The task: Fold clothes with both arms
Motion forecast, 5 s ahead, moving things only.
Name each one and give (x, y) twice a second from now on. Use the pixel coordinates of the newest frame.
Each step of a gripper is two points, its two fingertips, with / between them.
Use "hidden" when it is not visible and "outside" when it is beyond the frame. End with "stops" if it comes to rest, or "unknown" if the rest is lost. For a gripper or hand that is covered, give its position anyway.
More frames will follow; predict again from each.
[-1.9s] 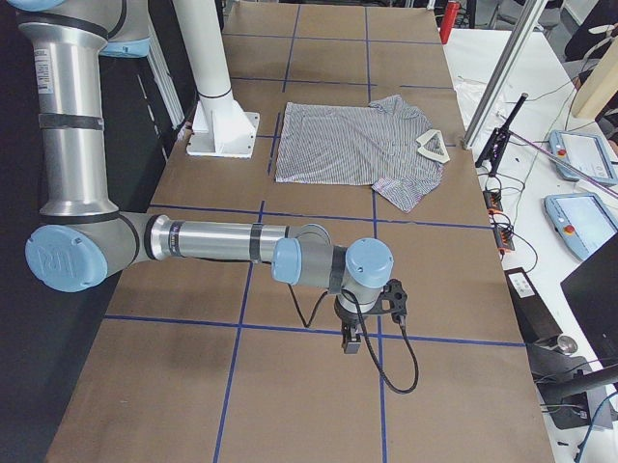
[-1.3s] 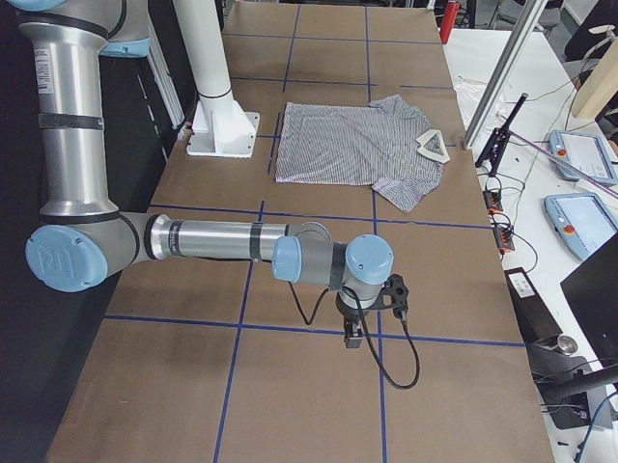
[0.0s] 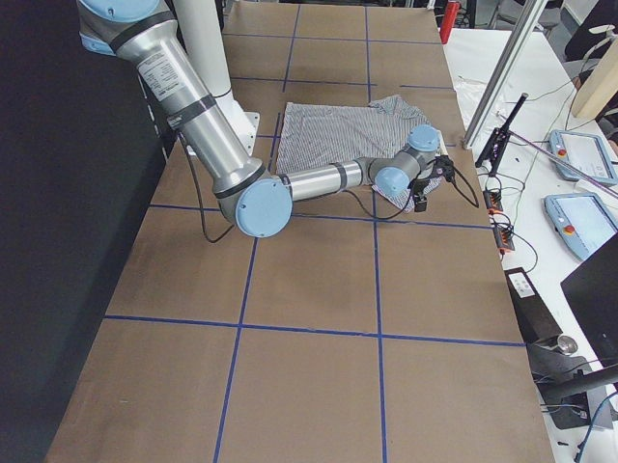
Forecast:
robot's left gripper: outside/(382, 6) outside/(383, 6) outside/(383, 6) outside/(385, 6) outside/(388, 5) outside/(388, 6) outside/(390, 6) (400, 25)/(398, 32) (395, 66)/(398, 74) (393, 88)/(397, 98) (394, 95)/(396, 104)
robot's right gripper: (410, 189)/(417, 211) (405, 192)/(411, 211) (405, 199)/(410, 216) (407, 203)/(409, 209) (408, 179)/(408, 179) (403, 144)/(403, 144) (405, 138)/(407, 144) (409, 130)/(415, 147) (399, 133)/(403, 153) stops

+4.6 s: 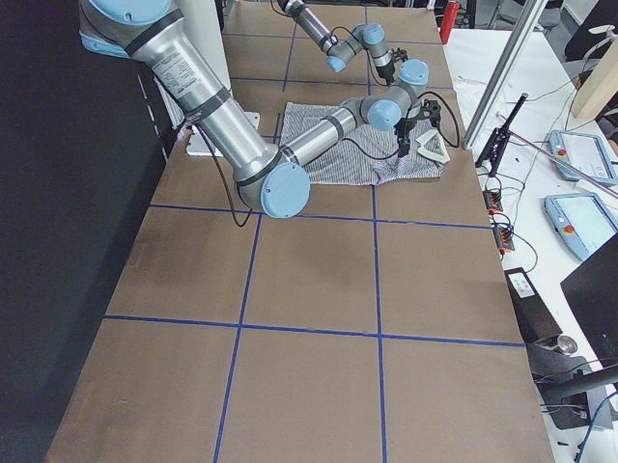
robot's left gripper: (393, 90)/(396, 100) (394, 96)/(396, 104) (397, 100)/(398, 103) (405, 103)/(405, 103) (406, 114)/(406, 114) (397, 121)/(400, 126) (400, 112)/(407, 121) (406, 108)/(413, 117) (402, 111)/(408, 121) (392, 109)/(398, 119) (378, 112)/(383, 123)
robot's right gripper: (397, 136)/(400, 156) (398, 136)/(400, 156) (398, 137)/(400, 157) (398, 140)/(401, 160) (398, 144)/(400, 164) stops

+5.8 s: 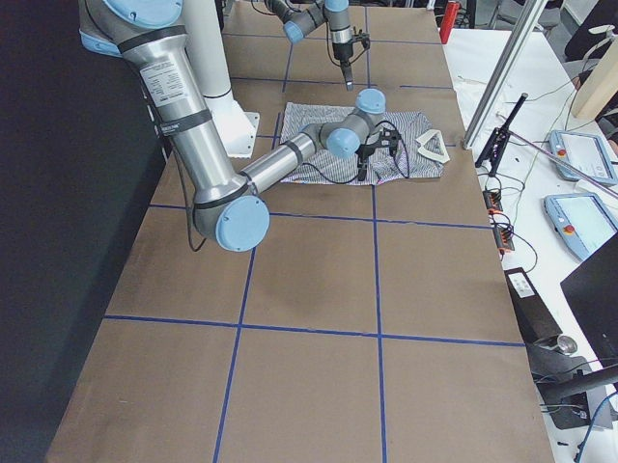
robot's left gripper: (346, 82)/(349, 90) (342, 73)/(343, 82) (341, 72)/(342, 80) (341, 72)/(342, 80) (341, 72)/(342, 80) (341, 72)/(342, 81) (322, 76)/(325, 85) (291, 92)/(296, 102) (289, 98)/(294, 108) (289, 101)/(293, 109) (290, 105)/(291, 108)
robot's right gripper: (356, 161)/(355, 181) (304, 164)/(300, 183) (287, 165)/(282, 182) (282, 169)/(278, 185) (281, 175)/(279, 182) (282, 176)/(281, 177) (284, 166)/(284, 167) (285, 160)/(285, 161) stops

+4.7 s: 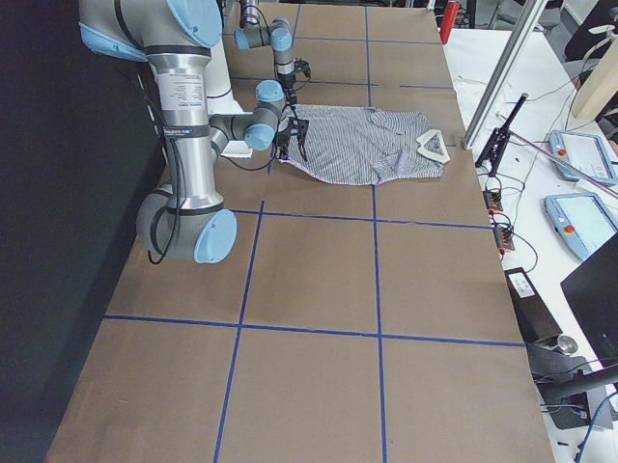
striped polo shirt: (358, 144) (357, 143) (348, 141) (342, 139) (348, 141) (354, 142) (359, 142) (363, 142) stops
robot's left gripper: (289, 102)/(293, 110) (290, 106)/(291, 106) (289, 95)/(289, 95) (264, 79)/(264, 79) (278, 71)/(278, 72) (329, 78)/(329, 78) (361, 88)/(361, 88) (374, 93)/(374, 93) (377, 95)/(377, 95) (379, 94)/(379, 95) (380, 83)/(387, 90)
robot's right gripper: (286, 158)/(286, 159) (286, 159)/(286, 159) (282, 156)/(282, 156) (261, 146)/(260, 147) (289, 142)/(289, 143) (348, 149)/(348, 149) (390, 160)/(390, 161) (406, 168)/(406, 168) (406, 166)/(407, 167) (404, 163)/(405, 167) (385, 155)/(390, 173)

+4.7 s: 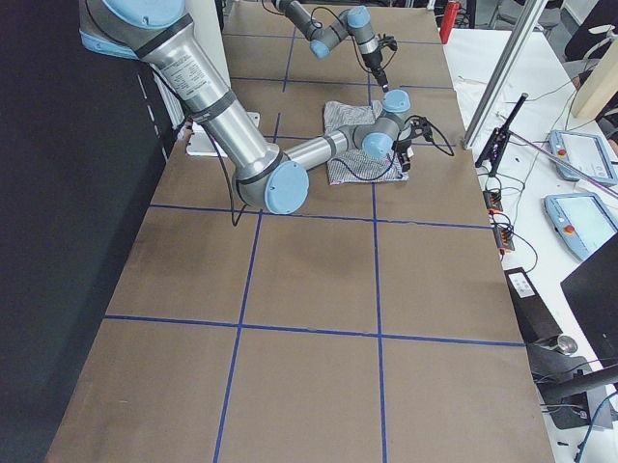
striped polo shirt: (366, 143) (366, 143) (366, 143) (365, 143) (361, 147) (355, 150) (330, 156) (306, 163) stops
robot's left gripper: (381, 88)/(385, 93) (380, 81)/(386, 88) (380, 80)/(386, 86) (380, 80)/(386, 86) (380, 80)/(386, 86) (380, 79)/(386, 85) (380, 78)/(386, 84) (377, 77)/(382, 83) (332, 93)/(340, 99) (308, 110)/(317, 117) (311, 114)/(320, 121)
robot's right gripper: (400, 159)/(404, 170) (365, 157)/(369, 177) (343, 164)/(346, 184) (335, 167)/(338, 185) (336, 177)/(337, 179) (318, 184)/(318, 185) (263, 174)/(263, 174) (242, 160)/(242, 167) (279, 139)/(279, 162) (302, 136)/(302, 160) (305, 136)/(304, 160)

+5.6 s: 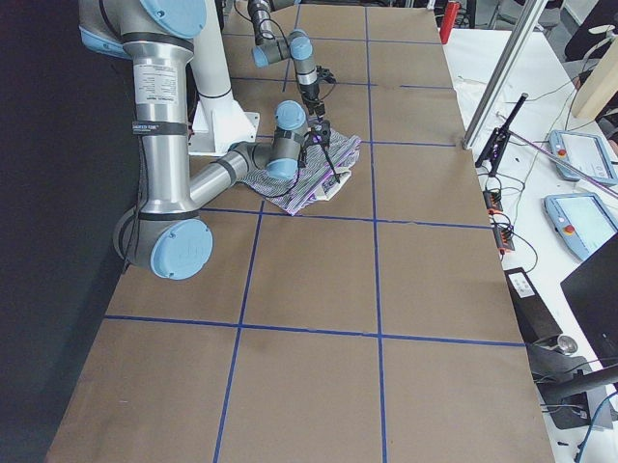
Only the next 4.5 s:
striped polo shirt: (303, 164) (305, 163) (315, 157) (325, 152) (335, 147) (346, 142) (353, 139) stops
robot's left gripper: (312, 116)/(320, 122) (316, 120)/(317, 121) (327, 114)/(327, 114) (363, 103)/(363, 104) (399, 112)/(400, 112) (412, 113)/(413, 114) (412, 98)/(419, 105) (388, 76)/(394, 84) (376, 68)/(380, 76) (375, 69)/(379, 77)
robot's right gripper: (305, 138)/(305, 162) (305, 139)/(305, 163) (306, 140)/(305, 164) (306, 140)/(305, 164) (306, 140)/(306, 164) (307, 140)/(306, 164) (312, 143)/(311, 166) (320, 129)/(319, 148) (306, 127)/(306, 139) (300, 140)/(300, 150)

